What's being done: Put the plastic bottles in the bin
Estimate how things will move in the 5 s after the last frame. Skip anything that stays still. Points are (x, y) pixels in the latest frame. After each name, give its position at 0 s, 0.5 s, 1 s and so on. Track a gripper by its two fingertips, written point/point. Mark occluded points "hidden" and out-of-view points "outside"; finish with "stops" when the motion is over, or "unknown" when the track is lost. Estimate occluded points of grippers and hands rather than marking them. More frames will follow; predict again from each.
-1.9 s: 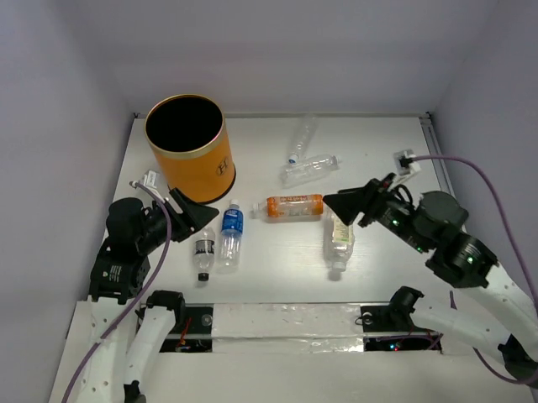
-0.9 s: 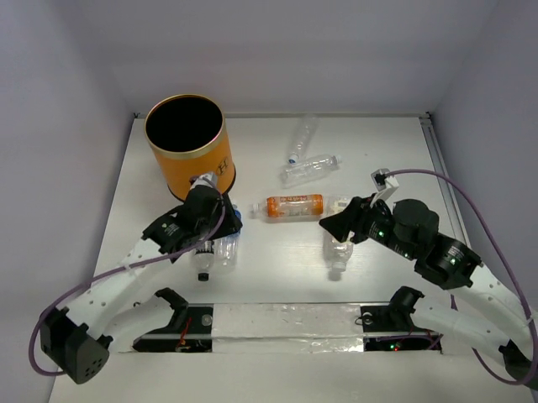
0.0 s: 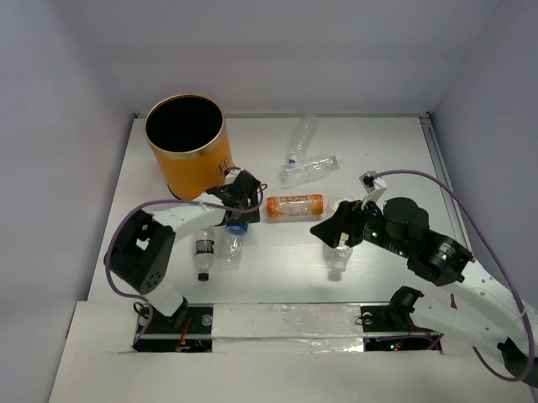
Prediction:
blue-label bottle: (236, 232) (240, 228) (206, 166) (172, 105) (160, 77) (185, 130) (195, 153) stops
small black-label bottle: (204, 252) (204, 252) (204, 252) (204, 252) (204, 252) (203, 251) (208, 244) (220, 138) (214, 88) hidden hidden
left gripper: (258, 222)/(226, 224) (256, 220)/(229, 223) (222, 157)/(197, 165) (187, 94)/(166, 106) (175, 64)/(155, 81) (190, 85)/(157, 105) (186, 99)/(157, 117) (195, 152)/(174, 175) (217, 193)/(194, 216) (240, 208)/(214, 225) (262, 214)/(237, 223)
right gripper: (310, 229)/(314, 233) (310, 229)/(314, 233) (268, 236)/(280, 236) (226, 243)/(246, 240) (198, 242)/(219, 237) (195, 242)/(214, 239) (199, 233)/(218, 230) (216, 120)/(231, 133) (213, 70)/(225, 90) (210, 86)/(222, 105) (234, 115)/(246, 133)

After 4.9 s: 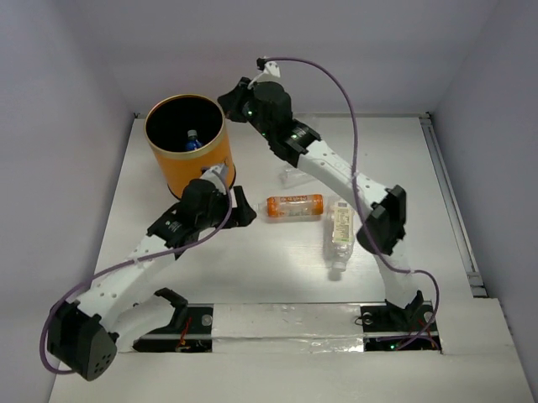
orange-label bottle: (289, 207) (289, 207) (289, 207) (289, 207) (287, 211) (270, 163) (198, 86) (181, 101) (187, 126) stops
large clear bottle with pale yellow label: (340, 232) (340, 232) (340, 232) (340, 232) (340, 232) (340, 233) (340, 233) (328, 207) (298, 146) (219, 82) (207, 95)
left gripper: (256, 216)/(230, 227) (286, 208)/(266, 206) (308, 204)/(291, 204) (322, 205)/(305, 221) (314, 199)/(296, 216) (290, 153)/(271, 167) (210, 81)/(189, 93) (190, 84)/(167, 97) (187, 97)/(161, 115) (177, 134)/(174, 165) (183, 138)/(182, 164)
right gripper: (219, 99)/(229, 117) (300, 181)/(317, 199) (340, 219)/(359, 236) (341, 220)/(361, 233) (339, 205)/(359, 213) (333, 205)/(354, 209) (330, 213)/(351, 214) (318, 185)/(344, 191) (289, 117)/(323, 133) (214, 50)/(248, 76) (200, 72)/(225, 96)

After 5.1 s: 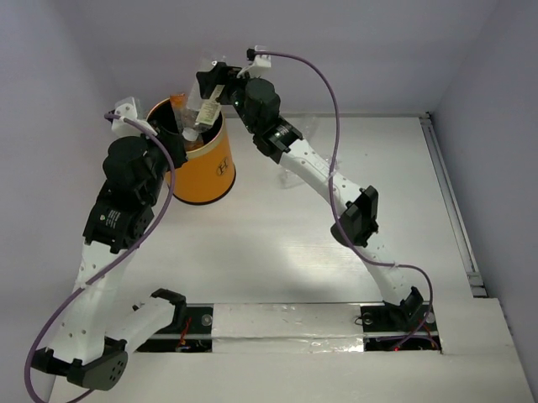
orange-label bottle: (187, 128) hidden hidden (176, 146) stops
large clear bottle with pale yellow label: (204, 97) (193, 123) hidden (198, 145) stops
clear bottle with white cap: (310, 170) (310, 170) (310, 170) (310, 170) (312, 173) (313, 181) (316, 195) (284, 172) (216, 189) (191, 191) (189, 169)
left gripper: (184, 139)/(184, 164) (205, 117)/(201, 145) (247, 131)/(235, 150) (310, 158)/(296, 161) (327, 169)/(311, 164) (333, 185)/(318, 174) (334, 198)/(319, 187) (310, 156)/(290, 174) (239, 165)/(215, 186) (211, 165)/(188, 187) (207, 146)/(183, 166)
right gripper: (197, 76)/(220, 100) (203, 85)/(226, 109) (289, 113)/(297, 138) (336, 187)/(348, 207) (340, 205)/(360, 226) (340, 216)/(365, 236) (347, 199)/(368, 222) (352, 126)/(365, 153) (302, 117)/(319, 129) (296, 132)/(317, 144) (295, 142)/(312, 153)

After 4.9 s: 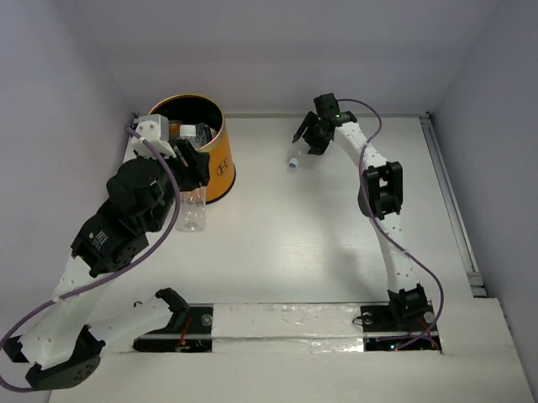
clear bottle with white cap: (191, 181) (180, 123) (176, 117) hidden hidden hidden hidden hidden hidden hidden hidden
clear bottle with blue cap: (303, 143) (313, 143) (311, 135) (288, 112) (237, 84) (193, 102) (173, 119) (168, 128) (165, 130) stops
left gripper: (209, 155)/(186, 177) (196, 109)/(173, 121) (185, 98)/(163, 110) (186, 107)/(155, 122) (187, 102)/(151, 128) (181, 110)/(157, 137) (181, 116)/(162, 141) (179, 116)/(161, 140) (175, 117)/(165, 146) (171, 113)/(167, 152) (168, 104)/(162, 152)
right gripper: (293, 141)/(310, 153) (304, 147)/(320, 155) (302, 143)/(319, 153) (278, 122)/(298, 135) (227, 95)/(248, 112) (190, 111)/(206, 130) (175, 120)/(189, 142) (178, 119)/(194, 140) (267, 139)/(283, 168) (394, 153)/(403, 194) (452, 141)/(452, 185)

